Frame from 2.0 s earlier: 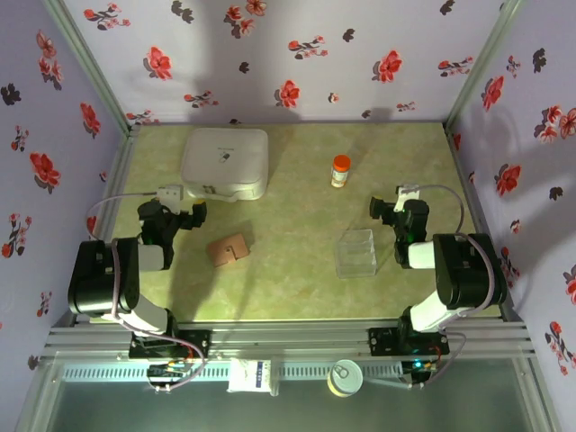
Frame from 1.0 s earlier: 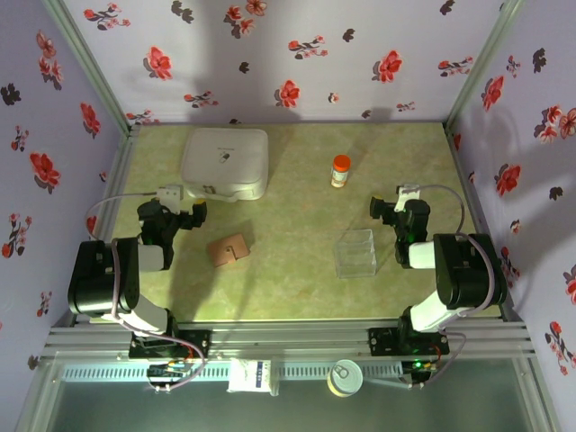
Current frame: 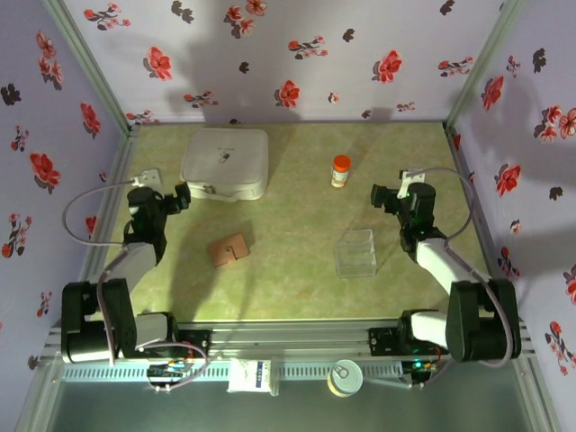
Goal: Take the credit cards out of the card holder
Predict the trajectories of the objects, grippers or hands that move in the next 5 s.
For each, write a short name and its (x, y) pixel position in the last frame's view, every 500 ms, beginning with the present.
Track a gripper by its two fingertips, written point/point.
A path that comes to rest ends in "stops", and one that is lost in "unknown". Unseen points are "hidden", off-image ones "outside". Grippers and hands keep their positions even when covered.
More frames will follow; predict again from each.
clear acrylic card stand: (356, 254) (356, 254) (356, 254) (356, 254) (356, 251) (347, 240) (324, 222) (305, 204) (303, 203) stops
robot's left gripper: (146, 189)/(178, 182) (157, 207)/(185, 193) (162, 222)/(192, 210) (164, 226)/(194, 215) (164, 226)/(194, 216) (164, 226)/(194, 216) (165, 227)/(195, 217) (167, 229)/(197, 219) (167, 229)/(197, 219) (169, 230)/(199, 220) (192, 232)/(222, 225)
robot's right gripper: (380, 185)/(411, 187) (378, 209)/(399, 213) (370, 227)/(381, 229) (367, 231)/(375, 232) (367, 235)/(372, 236) (364, 228)/(365, 228) (332, 203)/(332, 203) (318, 190)/(318, 190) (316, 188)/(317, 188) (312, 183)/(317, 183) (307, 180)/(315, 180)

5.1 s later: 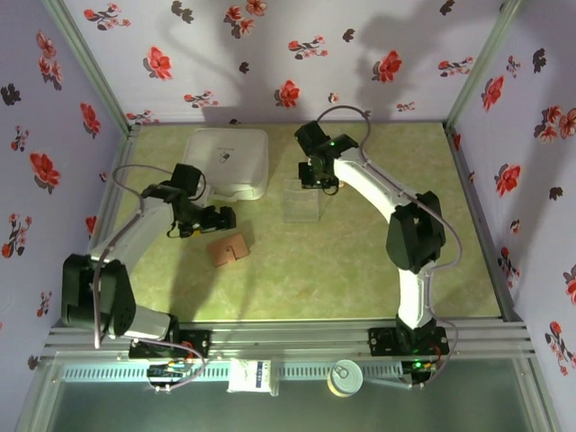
brown leather card holder: (228, 250) (228, 250) (232, 253) (240, 258) (251, 257) (267, 251) (280, 249) (285, 249) stops
robot's left gripper: (200, 229)/(229, 224) (216, 231)/(244, 227) (219, 242)/(247, 238) (229, 257)/(259, 257) (236, 258)/(260, 259) (261, 248)/(284, 251) (267, 249)/(291, 252) (271, 247)/(291, 249) (257, 242)/(261, 242) (253, 245)/(253, 245) (254, 244)/(254, 244)
robot's right gripper: (308, 183)/(316, 183) (316, 204)/(333, 204) (317, 203)/(336, 204) (319, 208)/(338, 208) (319, 208)/(338, 208) (324, 209)/(344, 208) (333, 212)/(353, 212) (326, 215)/(344, 215) (300, 231)/(314, 231) (281, 242)/(290, 241) (281, 245)/(291, 244)

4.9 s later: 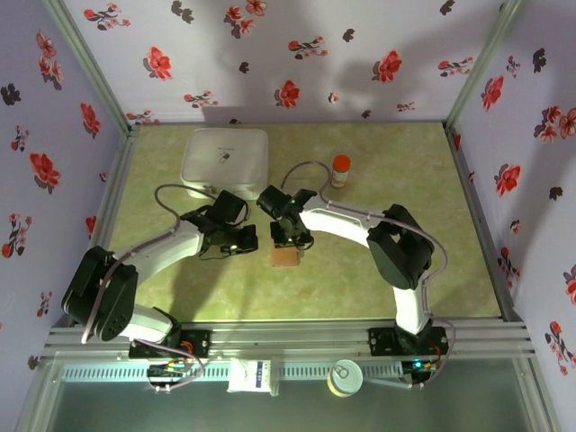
brown leather card holder: (285, 249) (285, 249) (285, 249) (284, 249) (289, 249) (291, 249) (292, 248) (295, 245) (297, 243) (296, 246) (295, 248)
robot's left gripper: (254, 244)/(254, 244) (257, 246)/(257, 246) (259, 248)/(259, 248) (266, 246)/(266, 246) (266, 246)/(266, 246) (266, 246)/(266, 246) (268, 243)/(268, 243) (261, 240)/(263, 240) (258, 239)/(260, 238) (264, 239)/(265, 239) (268, 245)/(268, 245)
robot's right gripper: (280, 243)/(290, 242) (281, 248)/(292, 247) (283, 248)/(289, 247) (285, 247)/(289, 247) (298, 245)/(305, 244) (305, 248)/(310, 248) (302, 249)/(304, 249) (310, 243)/(311, 243) (303, 236)/(304, 235) (294, 237)/(295, 237) (319, 244)/(320, 244)

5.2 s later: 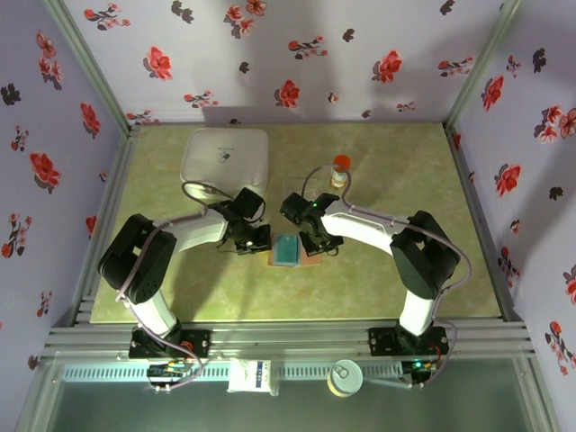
robot's left gripper: (268, 247)/(268, 247) (267, 249)/(267, 249) (267, 250)/(267, 250) (267, 251)/(267, 251) (267, 250)/(267, 250) (274, 244)/(274, 244) (275, 250)/(275, 250) (270, 258)/(270, 258) (268, 254)/(268, 254) (275, 248)/(275, 248) (282, 245)/(282, 245)
robot's right gripper: (321, 247)/(322, 246) (321, 250)/(323, 249) (323, 250)/(331, 248) (334, 251)/(347, 249) (331, 252)/(344, 251) (334, 248)/(348, 247) (337, 253)/(348, 252) (334, 257)/(340, 256) (335, 250)/(345, 250) (307, 237)/(316, 238) (317, 242)/(328, 243)

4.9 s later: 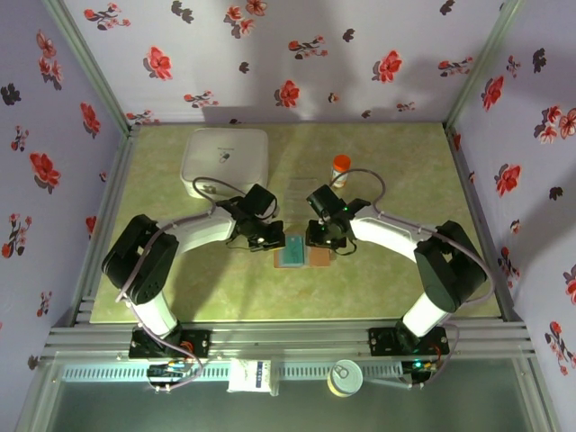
robot's right gripper: (310, 241)/(320, 242) (329, 244)/(341, 244) (331, 248)/(336, 248) (324, 248)/(330, 249) (310, 228)/(323, 228) (288, 241)/(297, 242) (287, 245)/(294, 246) (289, 245)/(296, 247) (292, 242)/(299, 243) (295, 245)/(302, 247) (293, 246)/(299, 248)

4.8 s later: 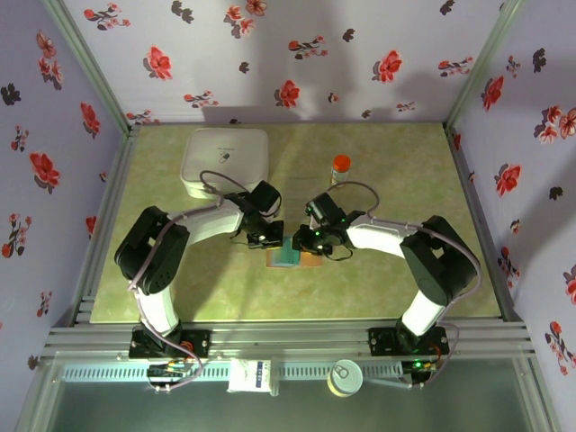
teal credit card: (291, 251) (290, 250) (289, 249) (292, 248) (300, 245) (305, 223) (304, 209) (302, 199) (301, 200) (301, 209) (301, 214)
robot's left gripper: (279, 244)/(279, 244) (277, 245)/(277, 245) (277, 244)/(277, 244) (277, 244)/(277, 244) (277, 245)/(277, 245) (273, 232)/(273, 232) (259, 237)/(259, 237) (256, 237)/(256, 237) (252, 240)/(252, 240) stops
robot's right gripper: (293, 246)/(300, 247) (293, 246)/(297, 247) (291, 244)/(294, 245) (295, 243)/(297, 244) (305, 240)/(307, 241) (308, 218)/(308, 218) (301, 200)/(301, 200) (297, 194)/(297, 194) (298, 197)/(298, 197) (297, 205)/(297, 205) (297, 212)/(297, 209)

